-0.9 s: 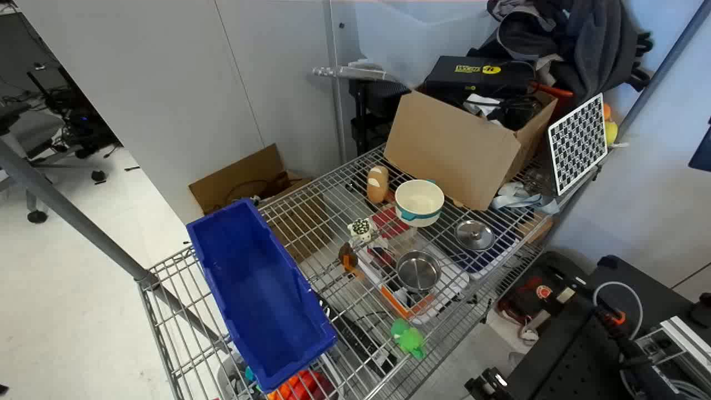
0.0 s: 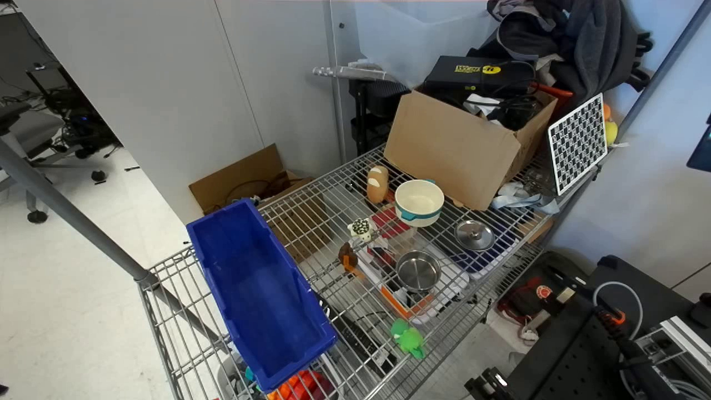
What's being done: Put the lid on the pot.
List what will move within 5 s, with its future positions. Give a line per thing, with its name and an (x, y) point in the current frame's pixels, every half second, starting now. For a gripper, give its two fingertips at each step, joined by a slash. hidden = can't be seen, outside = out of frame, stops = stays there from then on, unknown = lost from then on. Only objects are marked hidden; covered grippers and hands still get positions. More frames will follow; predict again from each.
steel pot lid: (474, 234) (474, 234) (474, 234) (474, 234) (474, 234) (474, 234) (474, 234) (471, 233) (463, 220) (443, 238) (426, 270)
gripper: outside/(707, 166) (623, 173)/(592, 195) (552, 197)/(518, 209) (522, 205)/(487, 213) (507, 217)/(472, 224) (497, 223)/(463, 230) (484, 231)/(463, 235) (475, 230)/(467, 231) (471, 212)/(462, 213) (445, 235)/(436, 237) (432, 266)/(423, 269)

